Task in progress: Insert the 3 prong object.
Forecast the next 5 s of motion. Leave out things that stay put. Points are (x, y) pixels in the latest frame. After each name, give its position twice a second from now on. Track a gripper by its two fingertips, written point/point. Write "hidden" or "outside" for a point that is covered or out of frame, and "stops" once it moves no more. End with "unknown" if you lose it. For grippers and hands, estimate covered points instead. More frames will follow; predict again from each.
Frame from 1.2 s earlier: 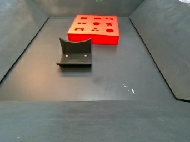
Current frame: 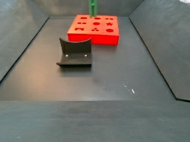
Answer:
green three-prong peg: (93, 8) (93, 10) (94, 12) (94, 13) (95, 13) (96, 14) (95, 14) (95, 14) (95, 14) (95, 15) (95, 16)
robot gripper: outside outside outside outside outside (91, 1)/(102, 1) (90, 0)/(101, 1) (90, 1)/(101, 1) (90, 1)/(101, 2) (89, 4)/(100, 4) (89, 8)/(101, 9)

